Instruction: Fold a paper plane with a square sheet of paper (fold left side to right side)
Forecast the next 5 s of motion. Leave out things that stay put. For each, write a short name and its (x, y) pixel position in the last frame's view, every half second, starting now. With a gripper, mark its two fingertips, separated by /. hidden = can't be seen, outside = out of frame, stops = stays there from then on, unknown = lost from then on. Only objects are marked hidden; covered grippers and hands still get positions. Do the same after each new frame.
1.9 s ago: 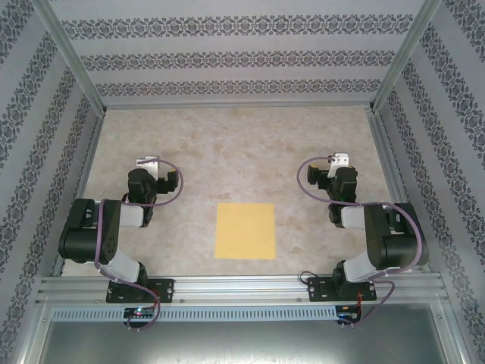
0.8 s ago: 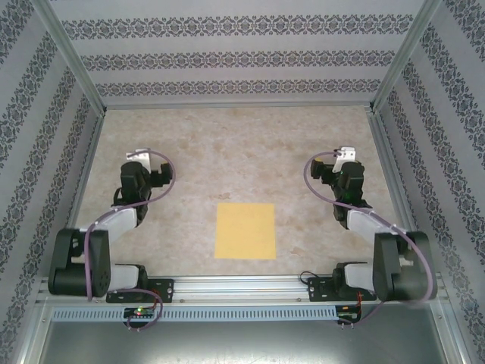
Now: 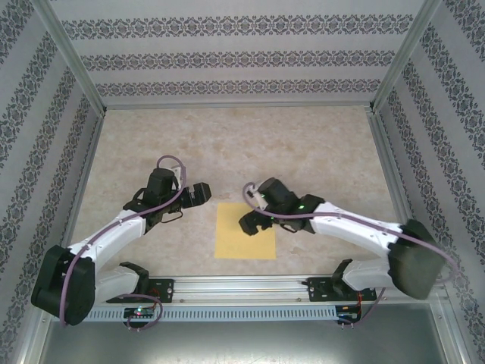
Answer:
yellow square paper sheet: (245, 231) (245, 231) (249, 223) (260, 204) (260, 204) (260, 204) (259, 202) (257, 199) (264, 185) (288, 136) (283, 134)
robot's left gripper: (188, 195)/(209, 191) (183, 194)/(205, 190) (179, 196)/(202, 190) (180, 196)/(203, 191) (216, 194)/(230, 192) (232, 203)/(244, 201) (233, 203)/(244, 201) (233, 203)/(245, 200) (222, 180)/(236, 175) (232, 158)/(241, 151) (259, 135)/(260, 129)
robot's right gripper: (245, 222)/(266, 208) (238, 233)/(258, 220) (238, 221)/(259, 209) (242, 197)/(262, 188) (252, 185)/(275, 179) (267, 203)/(291, 202) (264, 199)/(287, 200) (258, 202)/(270, 203) (265, 186)/(270, 188) (286, 136)/(287, 138) (285, 115)/(284, 116)

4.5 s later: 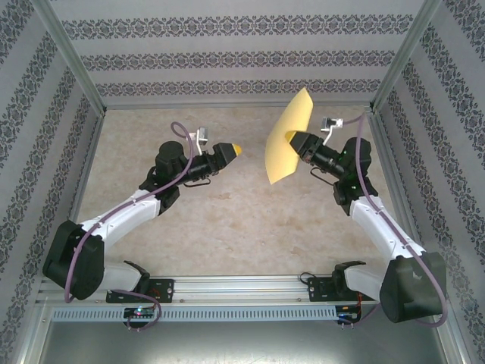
yellow square paper sheet: (288, 136) (283, 134) (279, 132) (269, 140) (252, 163) (234, 185) (235, 186) (241, 185) (244, 184) stops
robot's left gripper: (233, 158)/(241, 150) (259, 135)/(260, 129) (263, 130)/(263, 130) (250, 145)/(250, 145) (229, 171)/(230, 171) (220, 177)/(220, 177) (219, 179)/(223, 179) (231, 171)/(239, 167) (240, 173)/(247, 169) stops
robot's right gripper: (286, 135)/(288, 137) (285, 115)/(284, 116) (285, 124)/(284, 127) (294, 148)/(306, 152) (290, 164)/(304, 166) (265, 184)/(265, 184) (253, 187)/(253, 187) (253, 187)/(253, 187) (256, 187)/(257, 187) (255, 169)/(261, 174) (248, 178)/(249, 178)

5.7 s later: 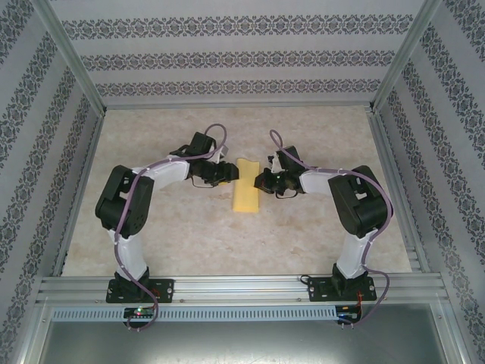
robot's right gripper: (255, 186)/(255, 186) (254, 185)/(256, 186) (274, 175)/(282, 178) (279, 175)/(295, 182) (277, 172)/(295, 182) (277, 172)/(295, 182) (277, 172)/(295, 182) (277, 172)/(295, 182) (267, 183)/(271, 185) (254, 184)/(254, 184) (255, 188)/(255, 188)

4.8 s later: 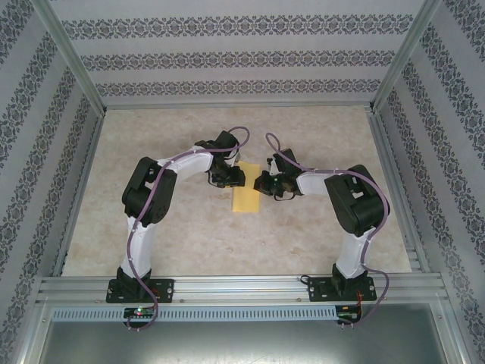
robot's left gripper: (232, 187)/(241, 187) (232, 187)/(242, 186) (232, 186)/(243, 186) (229, 173)/(242, 173) (244, 185)/(249, 184) (240, 188)/(245, 188) (234, 188)/(239, 188) (233, 184)/(238, 183) (241, 188)/(246, 187) stops
robot's right gripper: (255, 188)/(255, 188) (254, 188)/(255, 188) (255, 189)/(255, 189) (255, 189)/(255, 189) (255, 189)/(255, 189) (255, 189)/(255, 189) (255, 189)/(255, 189) (255, 189)/(255, 189) (255, 189)/(255, 189) (253, 175)/(254, 175) (250, 176)/(250, 176)

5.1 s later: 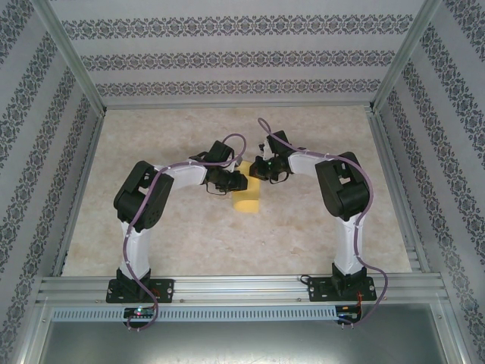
robot's left gripper: (241, 189)/(246, 189) (241, 193)/(246, 193) (237, 205)/(242, 205) (236, 207)/(241, 207) (240, 206)/(245, 206) (233, 218)/(239, 218) (240, 192)/(245, 191) (243, 197)/(248, 197) (243, 199)/(248, 198) (243, 199)/(248, 198) (244, 195)/(250, 195)
robot's right gripper: (250, 175)/(250, 175) (251, 177)/(251, 177) (251, 177)/(251, 177) (251, 177)/(251, 177) (251, 177)/(251, 177) (252, 177)/(252, 177) (252, 177)/(252, 177) (253, 177)/(253, 177) (257, 174)/(257, 174) (255, 204)/(255, 204) (257, 206)/(257, 206)

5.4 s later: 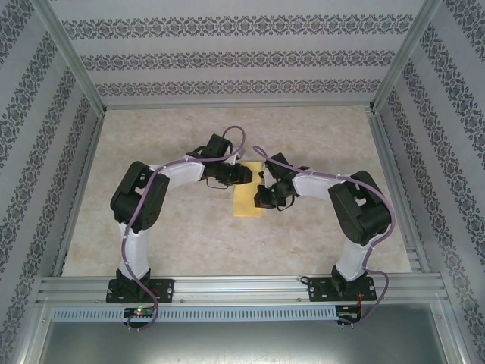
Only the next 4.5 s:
robot's right gripper: (257, 206)/(257, 206) (260, 194)/(263, 194) (257, 189)/(261, 190) (254, 192)/(258, 193) (255, 193)/(258, 194) (255, 196)/(258, 196) (255, 196)/(258, 197) (254, 196)/(258, 197) (254, 195)/(258, 196) (253, 199)/(257, 200)

